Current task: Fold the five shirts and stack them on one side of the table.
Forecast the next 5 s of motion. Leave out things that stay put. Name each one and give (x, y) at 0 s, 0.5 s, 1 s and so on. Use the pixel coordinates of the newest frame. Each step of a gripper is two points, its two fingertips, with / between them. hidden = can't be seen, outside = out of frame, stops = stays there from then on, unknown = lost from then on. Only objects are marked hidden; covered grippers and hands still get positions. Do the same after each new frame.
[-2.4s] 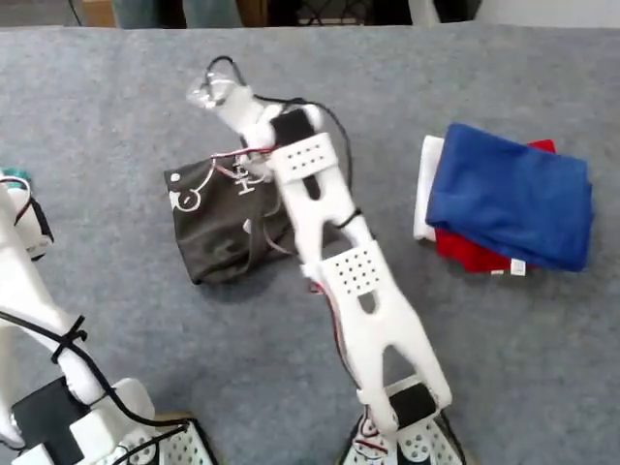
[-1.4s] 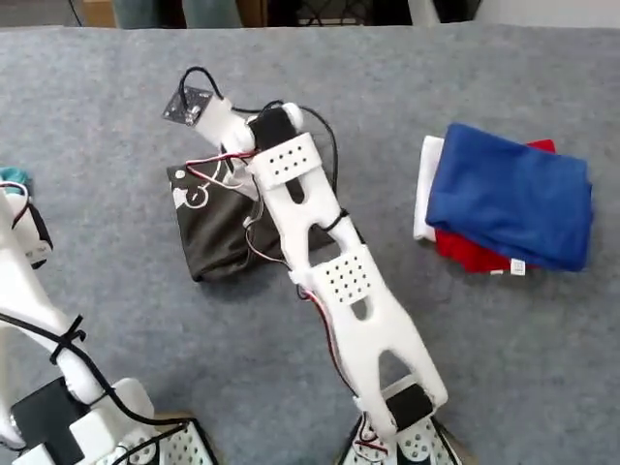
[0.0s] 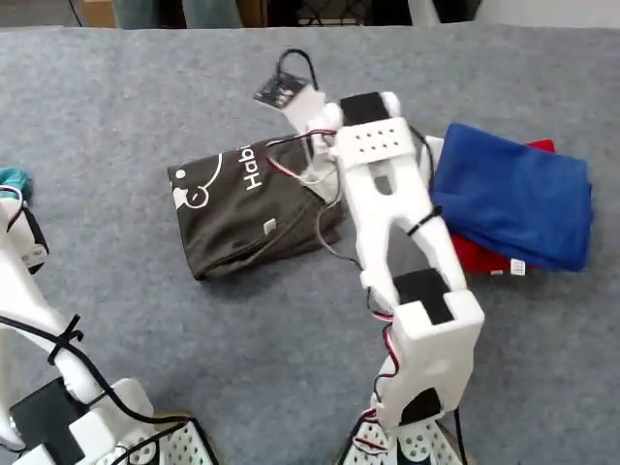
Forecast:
left gripper: (44, 250)/(34, 266) (45, 253)/(35, 270) (51, 258)/(40, 273) (61, 265)/(50, 277) (71, 273)/(61, 280) (110, 253)/(99, 257) (177, 203)/(166, 206) (189, 203)/(176, 206) (191, 201)/(177, 204) (154, 187)/(139, 192) (117, 210)/(104, 216)
right gripper: (323, 206)/(335, 199) (325, 222)/(337, 214) (332, 237)/(343, 229) (344, 251)/(356, 243) (357, 265)/(368, 256) (351, 264)/(363, 256) (325, 244)/(339, 237) (330, 234)/(346, 228) (346, 217)/(363, 214) (337, 204)/(370, 202) (309, 196)/(397, 204)

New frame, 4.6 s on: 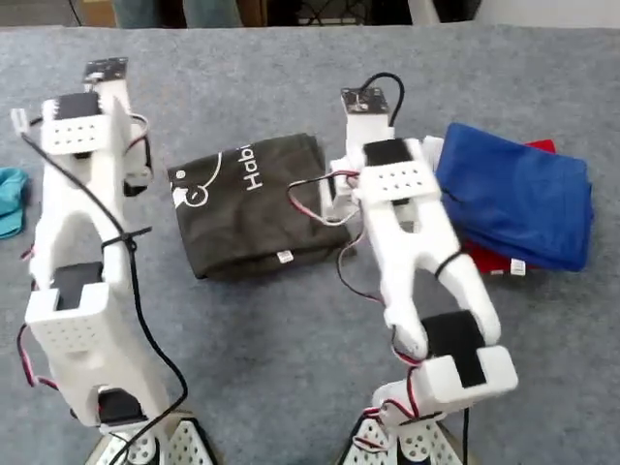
dark olive printed shirt: (256, 206) (256, 206) (257, 206) (258, 205) (277, 191) (369, 156) (468, 153) (503, 178) (511, 199) stops
left gripper: (144, 183)/(130, 189) (110, 217)/(98, 223) (102, 247)/(89, 253) (94, 278)/(81, 283) (84, 287)/(71, 293) (79, 289)/(67, 295) (79, 289)/(67, 295) (89, 290)/(76, 295) (109, 296)/(95, 301) (136, 315)/(122, 317) (150, 322)/(136, 323)
right gripper: (334, 201)/(371, 201) (302, 195)/(403, 204) (305, 193)/(367, 198) (308, 192)/(332, 191) (320, 164)/(334, 162) (391, 134)/(405, 134) (501, 139)/(514, 143) (561, 168)/(574, 175) (574, 193)/(589, 202) (510, 226)/(531, 233) (418, 272)/(433, 271)

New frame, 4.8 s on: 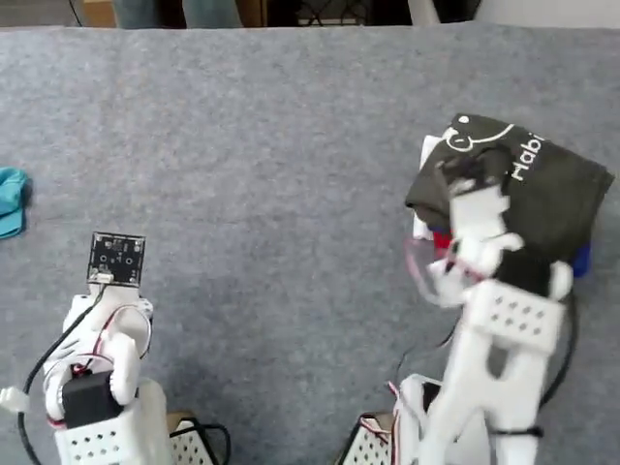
left gripper: (146, 319)/(133, 320) (155, 327)/(141, 327) (160, 324)/(146, 324) (165, 321)/(151, 320) (170, 318)/(156, 316) stops
right gripper: (451, 264)/(468, 265) (368, 284)/(382, 279) (351, 285)/(364, 280) (334, 287)/(346, 280) (317, 289)/(328, 281) (316, 282)/(327, 274) (314, 275)/(326, 267) (310, 273)/(322, 265) (304, 274)/(316, 266) (299, 276)/(310, 267) (297, 276)/(309, 267)

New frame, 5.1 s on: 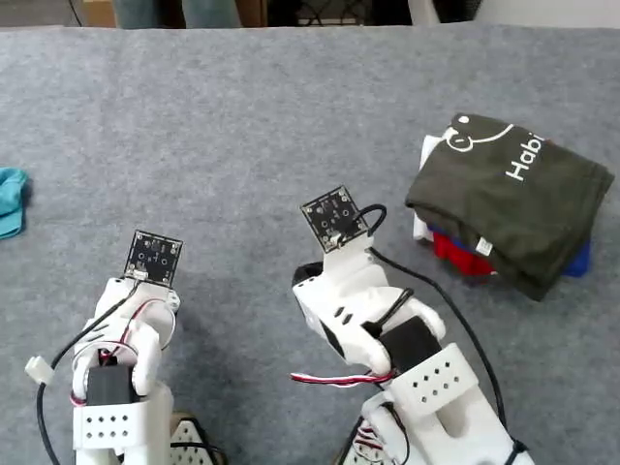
left gripper: (170, 318)/(156, 316) (170, 318)/(156, 316) (170, 318)/(156, 316) (170, 318)/(156, 316) (170, 318)/(156, 316) (170, 318)/(156, 316) (170, 318)/(156, 316) (170, 318)/(156, 316) (170, 318)/(156, 316) (166, 318)/(152, 315) (109, 312)/(94, 308)
right gripper: (297, 276)/(309, 267) (297, 276)/(309, 267) (297, 276)/(309, 267) (297, 276)/(309, 267) (297, 276)/(309, 267) (297, 276)/(309, 267) (297, 276)/(309, 267) (294, 265)/(306, 257) (294, 262)/(306, 253) (293, 249)/(304, 239) (296, 245)/(308, 236)

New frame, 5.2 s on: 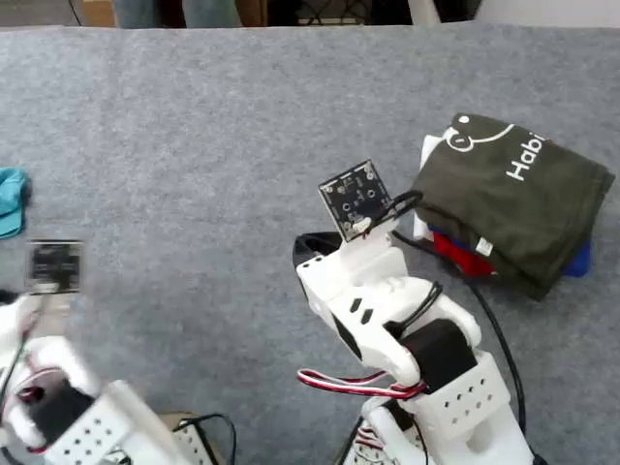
turquoise shirt: (9, 201) (9, 201) (9, 201) (9, 201) (21, 230) (162, 260) (212, 278) (220, 285) stops
left gripper: (21, 300)/(4, 295) outside outside outside (96, 218)/(82, 221) (236, 219)/(226, 215) (185, 196)/(172, 199) (71, 242)/(58, 237) (27, 286)/(15, 273) (26, 298)/(15, 285) (22, 311)/(11, 298)
right gripper: (296, 245)/(308, 236) (293, 252)/(304, 242) (293, 252)/(304, 242) (293, 252)/(304, 242) (305, 240)/(317, 231) (328, 216)/(342, 208) (300, 196)/(321, 191) (225, 224)/(252, 214) (194, 220)/(213, 210) (183, 229)/(198, 218) (158, 276)/(175, 258)

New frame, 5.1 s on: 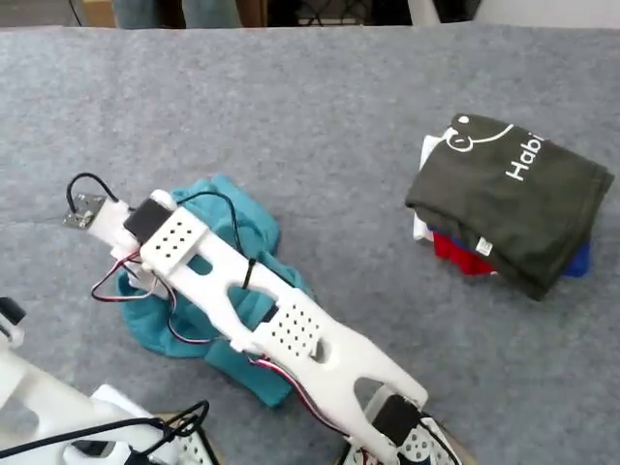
turquoise shirt: (215, 287) (212, 266) (210, 246) (207, 226) (225, 221) (232, 219) stops
left gripper: (21, 314)/(10, 301) (32, 310)/(21, 297) (42, 305)/(32, 294) (52, 301)/(43, 290) (107, 256)/(98, 243) (140, 237)/(125, 231) (158, 234)/(134, 244) (170, 228)/(140, 247) (178, 235)/(152, 253) (180, 242)/(162, 256) (174, 242)/(165, 252)
right gripper: (153, 285)/(170, 265) (192, 242)/(208, 228) (232, 198)/(246, 191) (271, 155)/(284, 153) (310, 185)/(323, 184) (325, 197)/(339, 197) stops

